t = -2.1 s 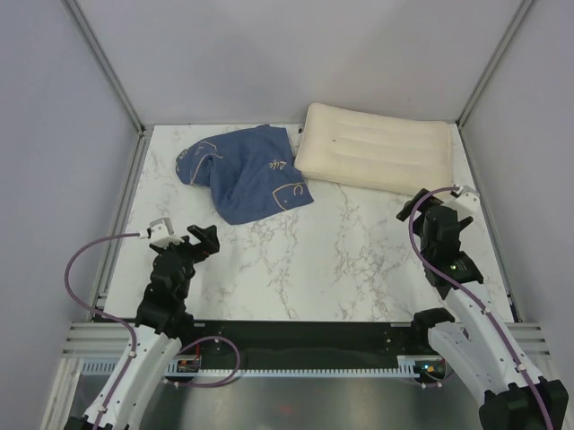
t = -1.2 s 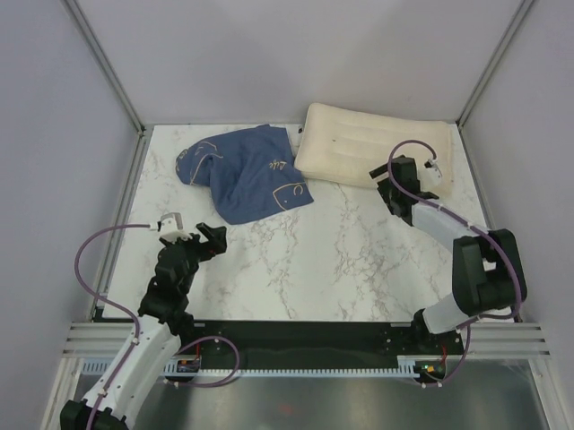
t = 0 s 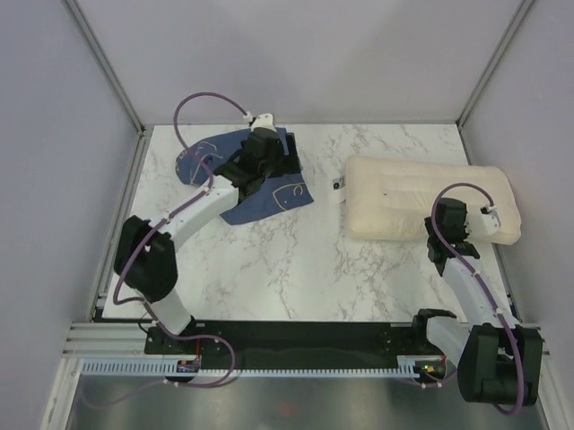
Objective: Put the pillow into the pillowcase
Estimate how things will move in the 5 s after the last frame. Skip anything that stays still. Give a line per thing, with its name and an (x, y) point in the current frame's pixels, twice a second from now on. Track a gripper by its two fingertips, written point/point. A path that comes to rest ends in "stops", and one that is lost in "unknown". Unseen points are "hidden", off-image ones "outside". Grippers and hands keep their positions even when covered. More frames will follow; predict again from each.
cream pillow: (429, 200) (429, 201) (426, 200) (414, 193) (406, 193) stops
blue pillowcase: (247, 172) (246, 173) (248, 178) (262, 197) (260, 211) (260, 211) (260, 212) (260, 212) (260, 211) (268, 196) (320, 172)
robot's left gripper: (269, 164)/(297, 160) (285, 168)/(305, 169) (287, 180)/(287, 180) (297, 189)/(297, 189) (287, 189)/(287, 189) (274, 193)/(274, 193) (262, 195)/(262, 195) (249, 195)/(249, 195) (246, 196)/(246, 196) (208, 173)/(208, 173) (119, 165)/(119, 165)
robot's right gripper: (437, 219)/(437, 219) (436, 220)/(436, 220) (433, 220)/(433, 220) (406, 202)/(421, 216) (352, 165)/(369, 174) (312, 184)/(328, 197) (285, 183)/(298, 198) (309, 173)/(326, 188) (294, 194)/(304, 205) (306, 124)/(306, 124) (444, 52)/(444, 52)

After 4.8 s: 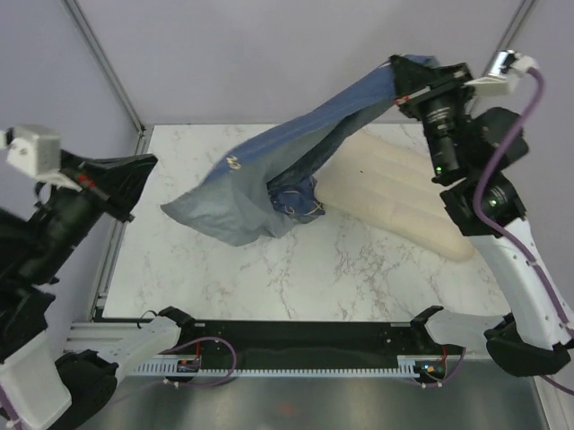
blue pillowcase: (285, 168) (394, 179) (388, 184) (373, 182) (375, 182) (376, 183) (373, 180) (360, 175) (359, 175) (356, 183) (354, 184)
robot's left gripper: (157, 153)/(157, 153) (167, 155)/(179, 170) (280, 179)/(303, 200) (352, 214)/(381, 238) (371, 194)/(406, 211) (391, 201)/(427, 218) (400, 190)/(435, 204) (367, 179)/(367, 179) (296, 174)/(302, 175) (297, 191)/(320, 197) (341, 204)/(372, 222)
robot's right gripper: (394, 56)/(394, 56) (484, 46)/(484, 46) (434, 55)/(434, 55) (409, 64)/(409, 64) (413, 62)/(413, 62) (419, 67)/(419, 67) (424, 67)/(424, 67) (434, 68)/(434, 68) (432, 69)/(432, 69) (407, 72)/(407, 72) (395, 81)/(395, 81)

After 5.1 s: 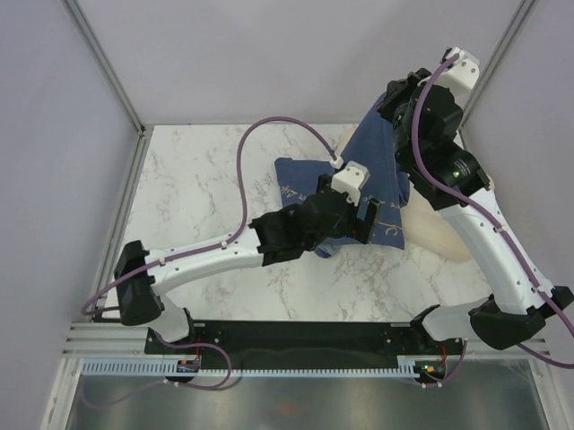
blue pillowcase: (353, 184) (354, 182) (353, 181) (352, 180) (391, 189) (407, 223) (291, 220) (256, 226) (247, 236) stops
robot's left gripper: (346, 201)/(378, 218) (379, 191)/(413, 208) (376, 203)/(384, 206) (330, 217)/(330, 217) (350, 252)/(350, 252) (371, 211)/(371, 211) (182, 184)/(182, 184) (149, 214)/(149, 213) (137, 215)/(165, 202) (252, 220)/(280, 224) (292, 244)/(319, 256)
robot's right gripper: (394, 82)/(394, 82) (397, 82)/(397, 82) (406, 79)/(406, 79) (392, 81)/(392, 81) (522, 83)/(522, 83) (455, 16)/(455, 16) (266, 103)/(266, 103) (204, 117)/(223, 117) (296, 144)/(322, 143) (343, 214)/(366, 212) (342, 229)/(362, 228)

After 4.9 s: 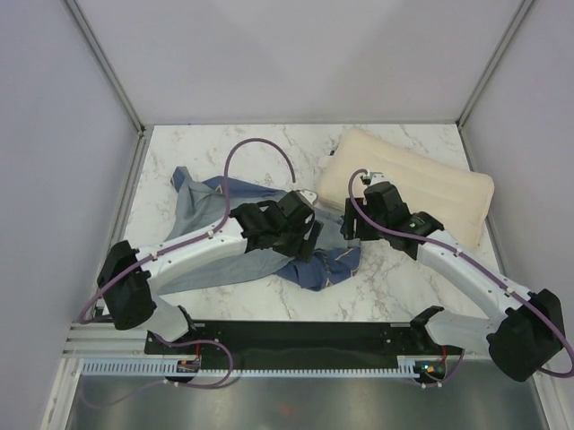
blue pillowcase: (247, 236) (247, 236) (242, 238) (231, 251) (230, 251) (229, 251) (229, 250) (232, 249) (244, 247) (263, 249) (265, 250)
robot's left gripper: (284, 245)/(311, 255) (315, 243)/(335, 255) (309, 254)/(309, 254) (262, 233)/(262, 233) (252, 235)/(252, 235) (241, 231)/(241, 231) (240, 232)/(240, 232) (240, 232)/(240, 232) (263, 251)/(263, 251) (293, 296)/(305, 318) (249, 229)/(277, 230)
robot's right gripper: (342, 230)/(363, 229) (341, 229)/(355, 231) (344, 224)/(360, 227) (326, 236)/(343, 236) (308, 260)/(325, 258) (317, 254)/(333, 247) (314, 262)/(329, 252) (316, 255)/(316, 255) (370, 190)/(370, 190) (387, 191)/(387, 191) (391, 183)/(391, 183)

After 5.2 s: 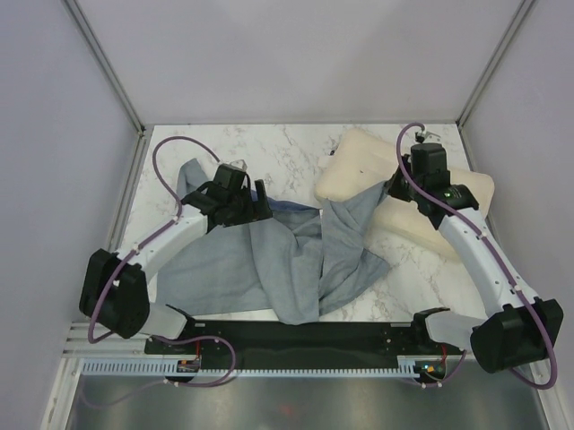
blue pillowcase: (265, 251) (264, 251) (262, 250) (261, 250) (261, 251) (261, 251) (261, 251) (247, 243) (237, 233) (234, 230) (232, 231)
robot's left gripper: (244, 220)/(270, 214) (235, 211)/(256, 199) (203, 180)/(220, 163) (207, 192)/(223, 176) (242, 192)/(242, 192) (231, 204)/(245, 190) (230, 211)/(246, 195) (217, 172)/(217, 172) (170, 173)/(170, 173) (163, 163)/(178, 139) (216, 175)/(240, 158)
robot's right gripper: (388, 185)/(388, 185) (385, 185)/(385, 185) (369, 191)/(369, 191) (349, 191)/(349, 191) (350, 188)/(350, 188) (352, 187)/(352, 187) (353, 187)/(353, 187) (351, 188)/(351, 188) (315, 190)/(315, 190) (312, 135)/(333, 138) (334, 170)/(363, 172)

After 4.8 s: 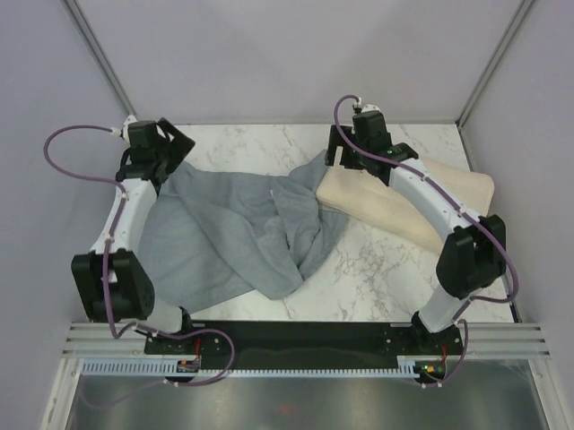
cream pillow: (406, 193) (406, 193) (431, 201) (441, 197) (445, 190) (447, 188) (447, 186) (448, 185) (448, 185) (448, 185) (441, 191)
blue pillowcase: (233, 231) (230, 230) (230, 230) (230, 230) (230, 230) (233, 232) (238, 234) (242, 235) (245, 236) (249, 237) (259, 245)
robot's left gripper: (175, 164)/(193, 142) (228, 203)/(253, 190) (234, 227)/(258, 216) (274, 206)/(304, 208) (316, 210)/(343, 222) (329, 218)/(348, 229) (342, 236)/(342, 236) (368, 264)/(368, 264) (367, 294)/(367, 294) (376, 280)/(377, 281) (351, 258)/(364, 283)
robot's right gripper: (328, 158)/(356, 161) (326, 181)/(352, 180) (388, 185)/(388, 185) (395, 182)/(395, 182) (430, 162)/(430, 162) (431, 162)/(431, 162) (434, 162)/(434, 162) (440, 161)/(440, 161) (438, 161)/(438, 161) (437, 161)/(437, 161) (425, 168)/(425, 168)

